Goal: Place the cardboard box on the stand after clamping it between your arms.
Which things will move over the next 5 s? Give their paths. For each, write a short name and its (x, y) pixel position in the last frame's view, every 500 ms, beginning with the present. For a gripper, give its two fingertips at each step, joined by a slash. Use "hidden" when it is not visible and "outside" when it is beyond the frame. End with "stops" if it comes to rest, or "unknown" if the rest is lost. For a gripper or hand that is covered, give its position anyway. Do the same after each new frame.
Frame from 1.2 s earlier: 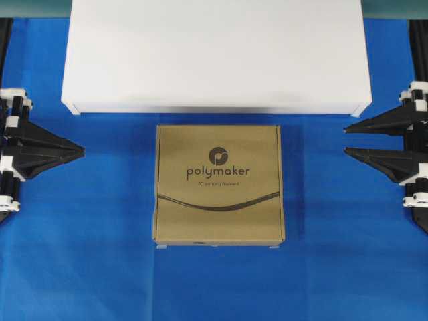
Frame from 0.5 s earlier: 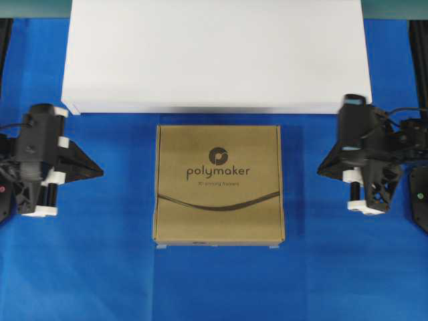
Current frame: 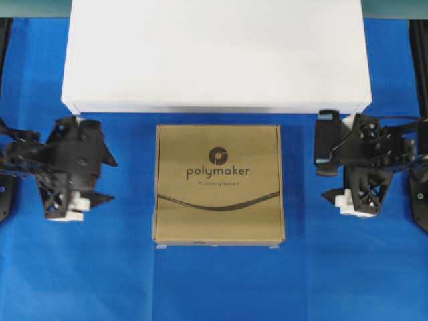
brown Polymaker cardboard box: (219, 185) (219, 185) (219, 185) (218, 177) (217, 159) (216, 141) (218, 110) (220, 93) (218, 70) (221, 50) (224, 31)
left gripper: (117, 165)/(114, 197) (132, 168)/(130, 202) (148, 170)/(146, 206) (154, 163)/(152, 201) (147, 143)/(144, 184) (140, 123)/(137, 166) (144, 90)/(142, 134) (147, 72)/(145, 115) (147, 47)/(145, 89) (154, 23)/(152, 61) (163, 0)/(161, 33)
right gripper: (320, 162)/(321, 195) (305, 164)/(306, 197) (289, 165)/(291, 200) (282, 158)/(284, 195) (287, 138)/(290, 177) (292, 117)/(295, 159) (292, 83)/(294, 125) (292, 66)/(294, 108) (291, 41)/(293, 82) (291, 23)/(291, 62) (292, 8)/(290, 44)

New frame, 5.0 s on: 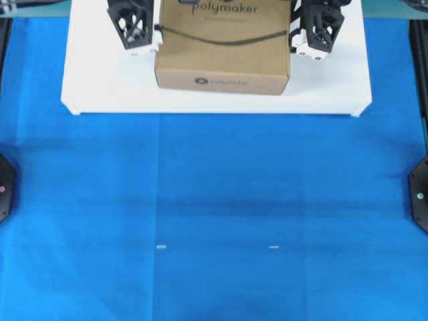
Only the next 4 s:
brown Polymaker cardboard box: (224, 31) (225, 31) (225, 33) (226, 41) stops
left gripper: (163, 0)/(160, 33) (165, 1)/(163, 35) (166, 3)/(163, 37) (165, 12)/(163, 47) (147, 13)/(148, 47) (140, 40)/(146, 81) (123, 74)/(128, 120) (95, 108)/(95, 155) (78, 130)/(74, 178)
right gripper: (292, 8)/(290, 44) (291, 9)/(289, 45) (289, 12)/(288, 47) (290, 23)/(289, 57) (301, 23)/(299, 53) (308, 40)/(304, 72) (314, 73)/(311, 110) (320, 115)/(321, 156) (323, 142)/(328, 185)

